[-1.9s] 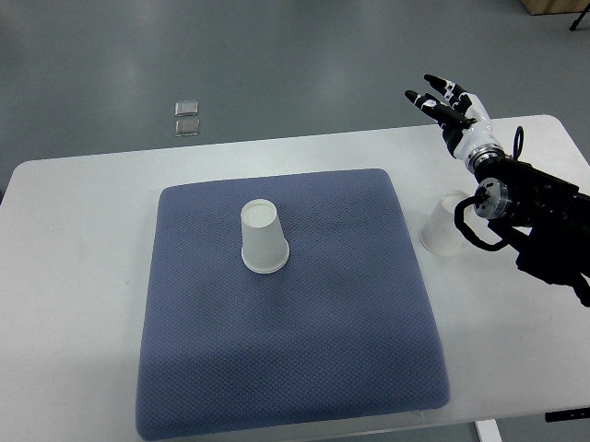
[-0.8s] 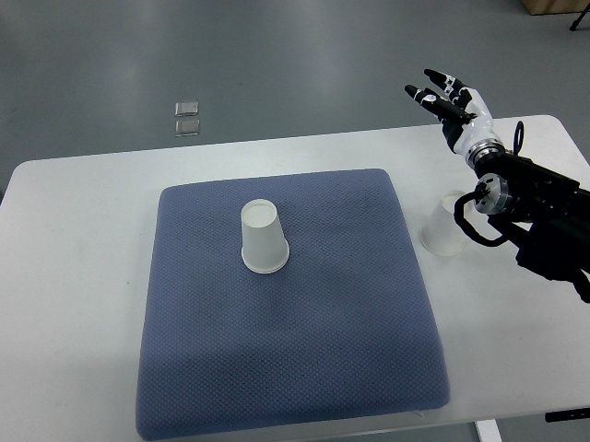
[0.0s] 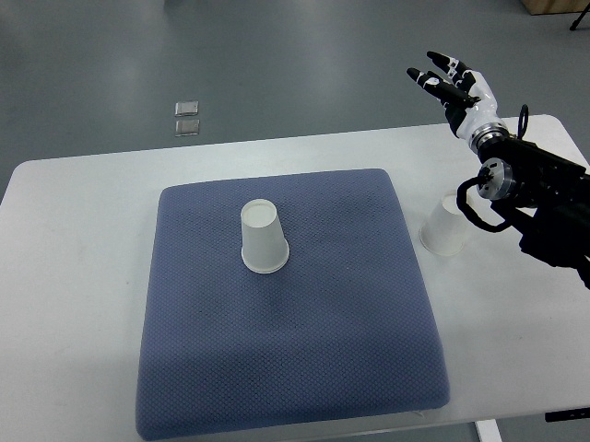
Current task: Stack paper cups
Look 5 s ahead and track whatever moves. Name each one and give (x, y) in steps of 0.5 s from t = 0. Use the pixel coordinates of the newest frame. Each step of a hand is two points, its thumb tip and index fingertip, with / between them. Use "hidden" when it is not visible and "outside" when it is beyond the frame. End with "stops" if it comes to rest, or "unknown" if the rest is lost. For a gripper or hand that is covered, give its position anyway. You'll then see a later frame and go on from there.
white and black robot hand: (408, 71)/(428, 53) (437, 12)/(456, 0) (455, 79)/(451, 63) (472, 147)/(446, 126) (468, 195)/(433, 174) (457, 221)/(424, 201) (463, 231)/(430, 213) (464, 235)/(432, 216) (465, 237)/(434, 219) (464, 241)/(435, 225) (457, 240)/(432, 228)

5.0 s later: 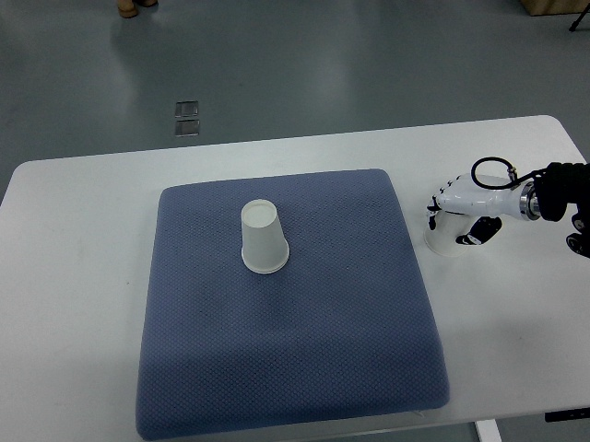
white paper cup: (451, 226) (452, 226) (455, 216) (454, 196) (424, 172) (376, 148) (313, 158) (272, 184) (264, 193) (264, 197) (264, 213)
white and black robot hand: (457, 240)/(432, 228) (448, 234)/(432, 229) (447, 223)/(432, 218) (443, 203)/(428, 199) (414, 177)/(397, 173) (367, 149)/(349, 146) (304, 158)/(285, 157) (263, 184)/(243, 181) (254, 193)/(235, 191) (255, 196)/(236, 193) (259, 205)/(233, 198)

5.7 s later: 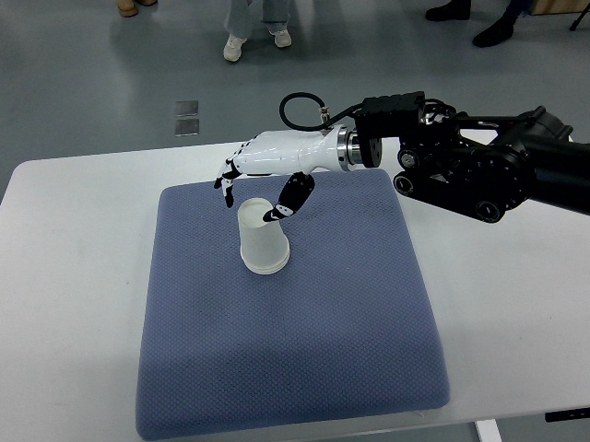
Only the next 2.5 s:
white and black robot hand: (265, 218)/(230, 206) (274, 143)/(252, 114) (289, 82)/(277, 41) (326, 79)/(315, 43) (363, 76)/(354, 44) (385, 75)/(377, 45)

